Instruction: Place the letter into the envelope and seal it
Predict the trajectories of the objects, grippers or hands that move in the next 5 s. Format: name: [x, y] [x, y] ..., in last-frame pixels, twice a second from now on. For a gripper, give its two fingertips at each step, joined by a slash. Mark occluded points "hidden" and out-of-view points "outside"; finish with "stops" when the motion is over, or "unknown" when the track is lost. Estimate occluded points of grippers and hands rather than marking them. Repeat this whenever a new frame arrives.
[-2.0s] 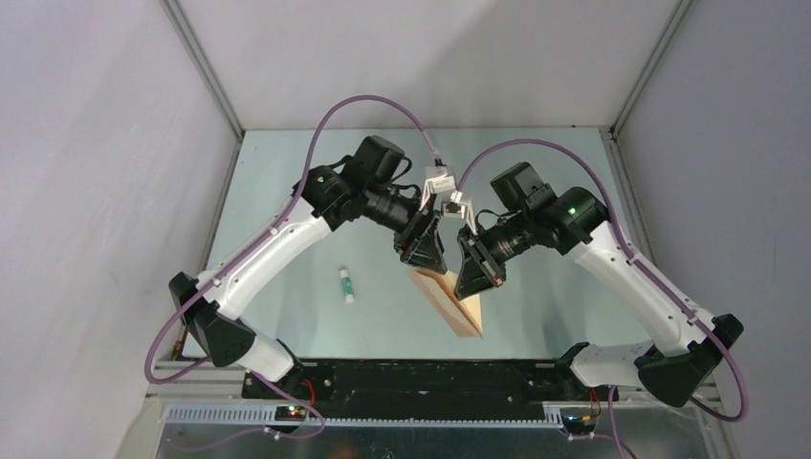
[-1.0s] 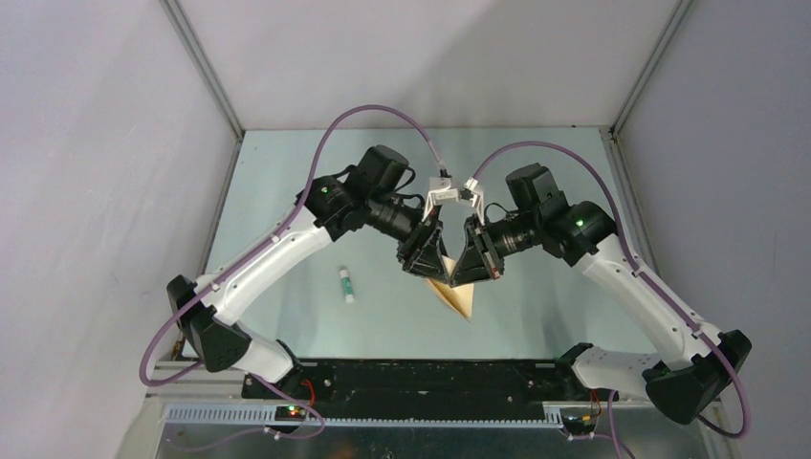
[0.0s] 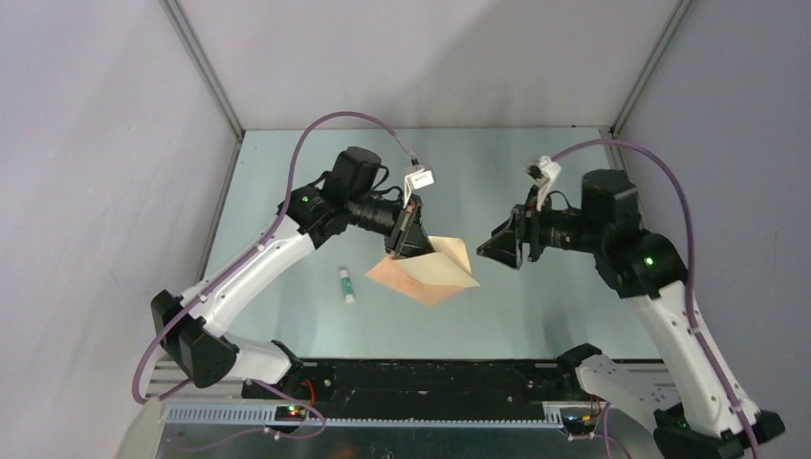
peach envelope: [424, 273] [424, 271] [423, 270] [422, 270] [420, 269] [419, 264] [421, 274] [414, 255] [408, 226] [409, 248] [412, 268]
tan folded letter: [438, 262] [437, 260] [435, 258] [434, 256] [433, 254] [440, 246] [465, 232] [511, 216] [491, 252] [488, 269] [485, 284]
robot's left gripper: [438, 259]/[438, 259] [438, 253]/[438, 253] [438, 253]/[438, 253] [438, 253]/[438, 253] [437, 252]/[437, 252] [434, 248]/[434, 248] [433, 254]/[433, 254] [420, 237]/[420, 237] [399, 203]/[399, 203] [399, 235]/[399, 235] [390, 257]/[401, 250]
robot's right gripper: [477, 249]/[490, 234] [458, 273]/[466, 250] [440, 264]/[444, 253] [451, 254]/[451, 254] [458, 250]/[458, 250] [463, 250]/[463, 250] [473, 226]/[473, 226] [537, 204]/[537, 204] [504, 232]/[504, 232] [500, 264]/[500, 264] [498, 268]/[498, 268]

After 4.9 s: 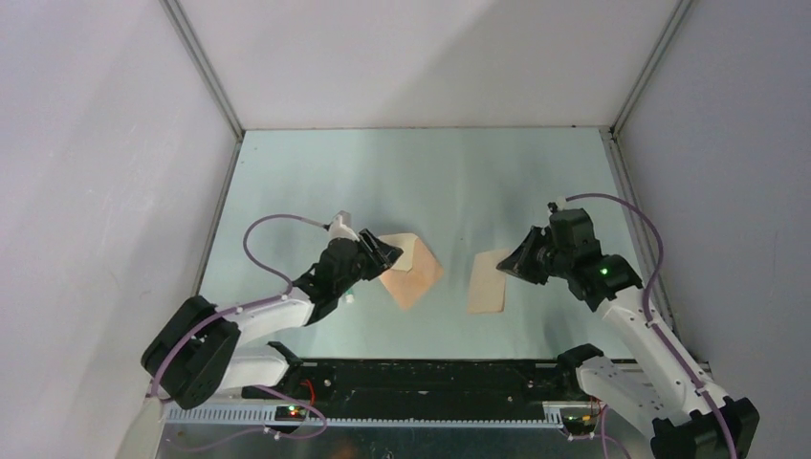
peach envelope: [409, 268] [419, 269] [425, 270] [426, 255] [427, 236] [408, 227] [400, 223] stops
tan folded letter: [488, 280] [480, 289] [476, 290] [476, 274] [476, 254] [453, 228] [436, 217] [425, 215] [419, 215] stops
robot's left gripper: [389, 255]/[400, 249] [405, 264]/[421, 257] [411, 268]/[427, 262] [418, 258]/[418, 258] [413, 234]/[413, 234] [402, 226]/[402, 226] [393, 225]/[393, 225] stops
robot's right gripper: [499, 266]/[499, 266] [487, 275]/[487, 275] [485, 274]/[485, 274] [483, 276]/[483, 276] [491, 245]/[491, 245] [475, 197]/[475, 197] [469, 209]/[469, 209] [447, 201]/[447, 201] stops

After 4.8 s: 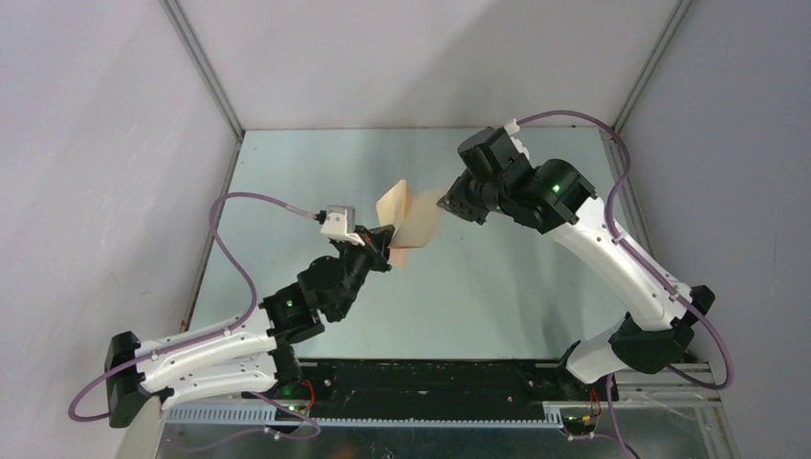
tan folded letter: [418, 218] [424, 222] [430, 224] [419, 222] [408, 219] [405, 217] [403, 214] [402, 213] [400, 215] stops
robot's right gripper: [441, 203]/[441, 203] [447, 206]/[447, 206] [448, 203]/[448, 203] [432, 196]/[432, 196] [426, 199]/[426, 199] [420, 199]/[420, 199] [405, 194]/[405, 194] [402, 197]/[402, 197] [396, 201]/[396, 201] stops

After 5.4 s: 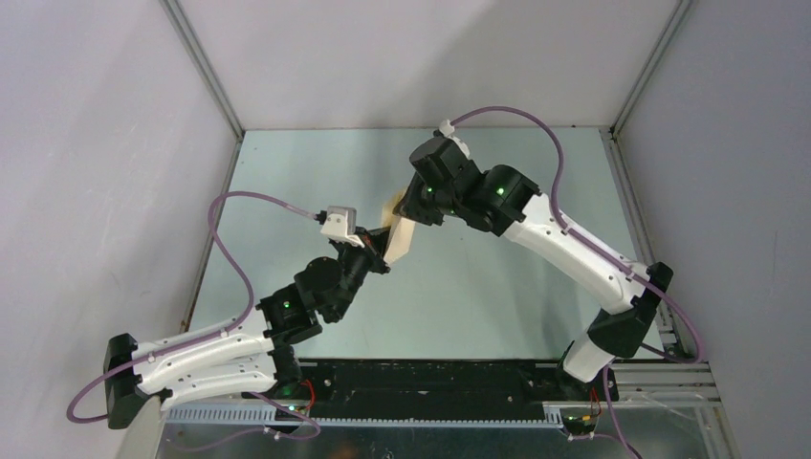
peach envelope: [397, 226] [395, 225] [395, 224] [395, 223] [395, 222] [393, 221] [387, 217] [389, 228] [392, 245] [395, 262] [400, 262]
tan folded letter: [400, 229] [400, 226] [400, 224] [400, 222] [400, 220] [401, 219] [403, 219] [440, 248] [473, 273] [464, 272] [457, 275]
robot's left gripper: [391, 226]/[391, 226] [391, 227]/[391, 227] [390, 226]/[390, 226] [390, 225]/[390, 225] [394, 225]/[394, 225] [392, 223]/[392, 223] [388, 220]/[388, 220] [383, 224]/[383, 224] [379, 245]/[379, 245] [375, 263]/[382, 260] [376, 266]/[388, 262]
robot's right gripper: [397, 210]/[397, 210] [397, 210]/[397, 210] [394, 205]/[394, 205] [396, 207]/[396, 207] [394, 201]/[394, 201] [395, 203]/[395, 203] [399, 200]/[399, 200] [480, 229]/[480, 229] [479, 256]/[479, 256] [464, 260]/[464, 260] [460, 260]/[460, 260]

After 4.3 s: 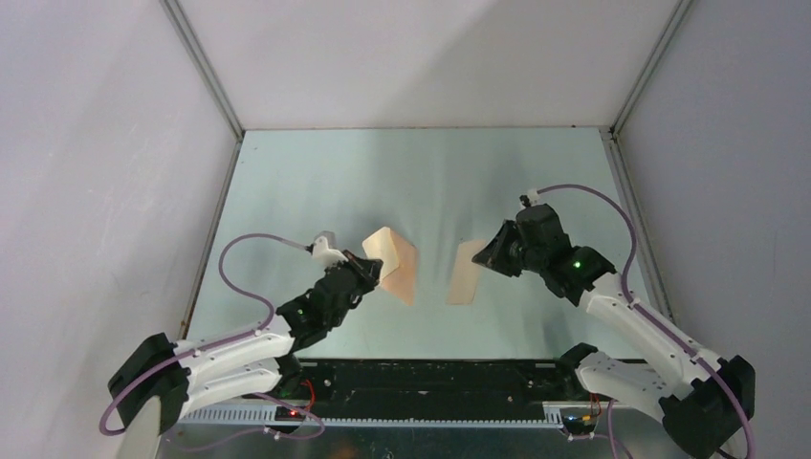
peach envelope: [393, 262] [398, 262] [403, 262] [395, 248] [385, 233] stops
tan folded letter: [466, 271] [460, 274] [453, 276] [437, 255] [420, 232] [409, 228] [403, 228] [399, 227] [395, 226] stops
robot's left gripper: [379, 259]/[379, 259] [374, 267]/[386, 262] [382, 259]/[382, 259] [389, 244]/[389, 244] [384, 237]/[384, 237] stops
robot's right gripper: [474, 259]/[474, 259] [460, 259]/[460, 259] [460, 263]/[460, 263] [454, 241]/[454, 241] [428, 215]/[428, 215] [416, 210]/[416, 210] [409, 211]/[409, 211] [405, 210]/[405, 210] [402, 209]/[402, 209] [398, 209]/[398, 209] [395, 211]/[395, 211]

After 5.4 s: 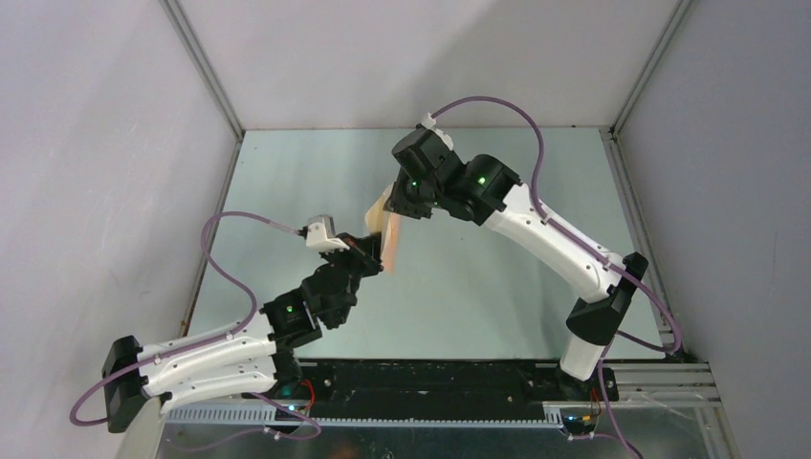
robot's right gripper: [388, 206]/[388, 206] [385, 211]/[385, 211] [392, 209]/[392, 209] [389, 207]/[389, 207] [388, 205]/[388, 205] [390, 205]/[390, 205] [386, 201]/[386, 201] [388, 214]/[388, 214] [390, 216]/[390, 216] [386, 221]/[386, 221] [381, 224]/[381, 224]

